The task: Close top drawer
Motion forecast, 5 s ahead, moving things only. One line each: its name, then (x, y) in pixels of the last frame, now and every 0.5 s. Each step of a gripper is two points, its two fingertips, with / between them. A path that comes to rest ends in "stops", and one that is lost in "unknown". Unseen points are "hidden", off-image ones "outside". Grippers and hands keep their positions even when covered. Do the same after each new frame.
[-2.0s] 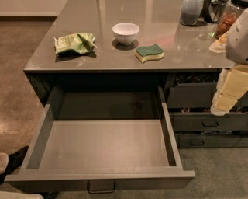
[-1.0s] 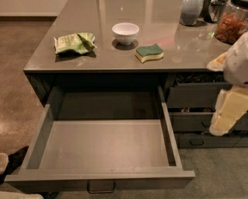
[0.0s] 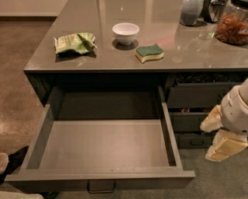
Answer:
gray drawer: (104, 139) (104, 139) (104, 139) (104, 139) (104, 139) (104, 139) (104, 139) (104, 138) (104, 136) (104, 132) (104, 128)
robot gripper: (202, 128)/(208, 158) (201, 153)/(203, 160) (198, 161)/(200, 166) (195, 168)/(197, 172) (188, 183)/(190, 188) (180, 193)/(182, 197) (169, 193)/(171, 197) (163, 188)/(166, 193) (159, 182)/(162, 187) (154, 172)/(163, 193) (149, 161)/(163, 197)

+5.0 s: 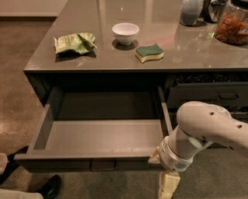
gray drawer: (104, 128) (105, 116) (105, 113) (105, 112) (105, 112) (105, 112) (105, 112) (105, 111) (105, 108) stops
robot gripper: (149, 161)/(163, 197) (140, 140)/(153, 191) (134, 137)/(144, 180) (132, 138)/(139, 170) (132, 143)/(137, 163) (133, 147)/(136, 155) (136, 144)/(138, 148) (137, 134)/(139, 137) (138, 127)/(140, 130) (131, 120)/(133, 126) (129, 115)/(130, 128)

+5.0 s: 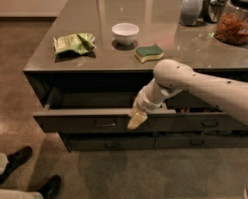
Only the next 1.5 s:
gray drawer: (105, 106) (106, 98) (107, 95) (107, 94)
robot gripper: (129, 115)/(130, 128) (127, 98)/(130, 131) (124, 92)/(125, 125) (122, 90)/(124, 122)

